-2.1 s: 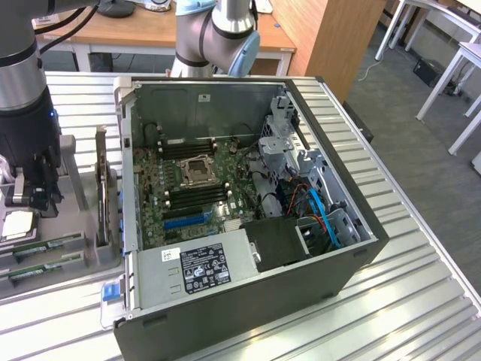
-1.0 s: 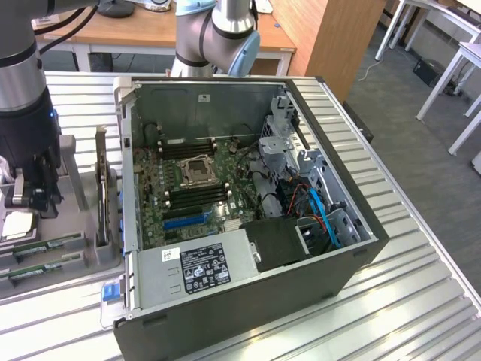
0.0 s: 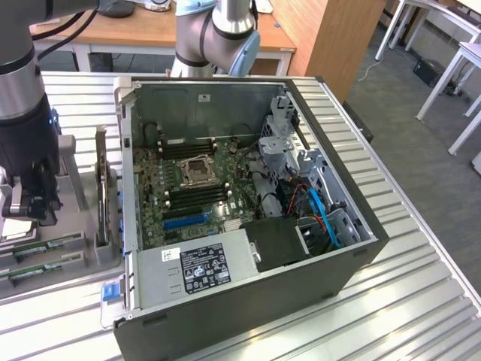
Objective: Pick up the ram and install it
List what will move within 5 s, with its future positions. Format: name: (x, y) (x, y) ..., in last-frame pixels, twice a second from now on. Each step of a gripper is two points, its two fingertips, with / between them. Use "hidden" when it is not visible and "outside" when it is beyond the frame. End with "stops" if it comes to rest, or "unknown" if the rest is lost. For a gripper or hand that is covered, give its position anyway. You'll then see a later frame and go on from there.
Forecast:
black two-finger gripper: (47, 224)/(53, 209) (47, 228)/(53, 213) (46, 232)/(53, 216) (46, 235)/(53, 219) (46, 235)/(53, 220) (46, 236)/(53, 220) (46, 236)/(53, 220) stops

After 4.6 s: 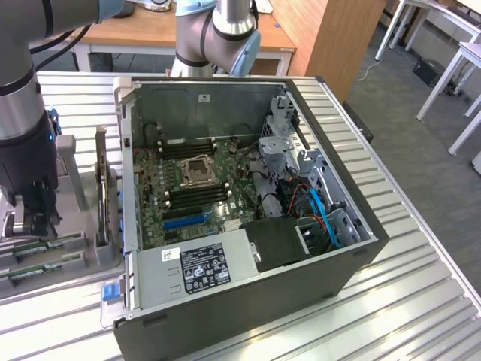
black two-finger gripper: (48, 239)/(54, 223) (48, 240)/(54, 224) (47, 240)/(53, 224) (45, 241)/(51, 226) (46, 244)/(52, 228) (47, 246)/(53, 230) (47, 247)/(53, 231) (47, 248)/(53, 232) stops

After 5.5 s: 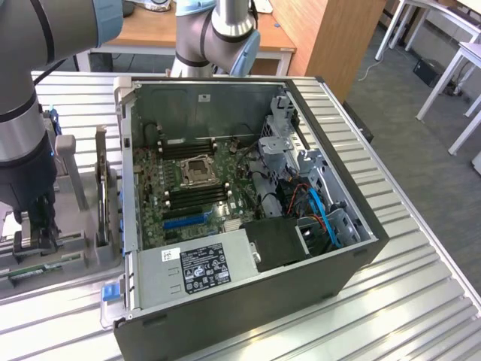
black two-finger gripper: (48, 253)/(53, 237) (48, 253)/(53, 237) (48, 254)/(53, 238) (48, 255)/(53, 239) (48, 257)/(53, 241) (48, 258)/(53, 242) (48, 259)/(54, 244) (50, 262)/(55, 246) (50, 264)/(56, 248) (48, 265)/(54, 249) (47, 266)/(52, 250)

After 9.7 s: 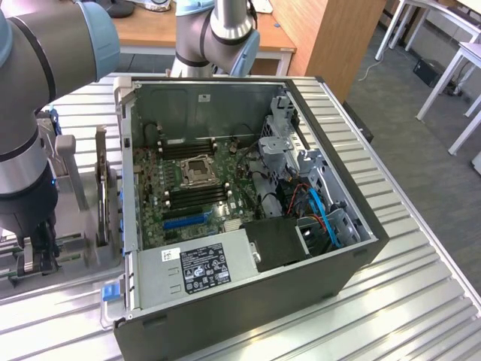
black two-finger gripper: (50, 272)/(54, 256) (50, 272)/(54, 256) (50, 270)/(53, 260) (50, 269)/(53, 261) (50, 269)/(53, 261) (51, 266)/(52, 263) (51, 266)/(52, 263) (51, 266)/(52, 263) (50, 265)/(51, 262) (49, 263)/(50, 260) (48, 262)/(48, 258)

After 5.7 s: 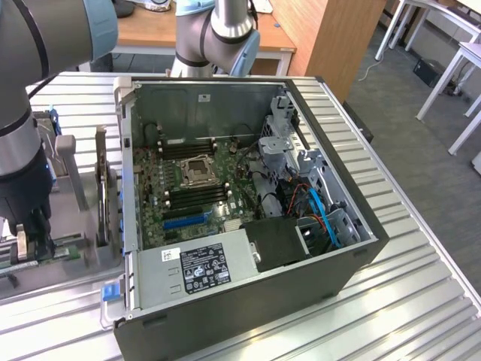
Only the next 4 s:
green RAM stick: (35, 260) (33, 255) (30, 250) (26, 244) (23, 238) (20, 232) (17, 226) (14, 220) (13, 217)
black two-finger gripper: (46, 259)/(47, 256) (43, 253)/(44, 250) (40, 248)/(41, 245) (38, 242)/(38, 239) (34, 236)/(35, 233) (31, 230)/(32, 227) (28, 224)/(29, 221) (25, 218)/(26, 215) (23, 214)/(24, 211)

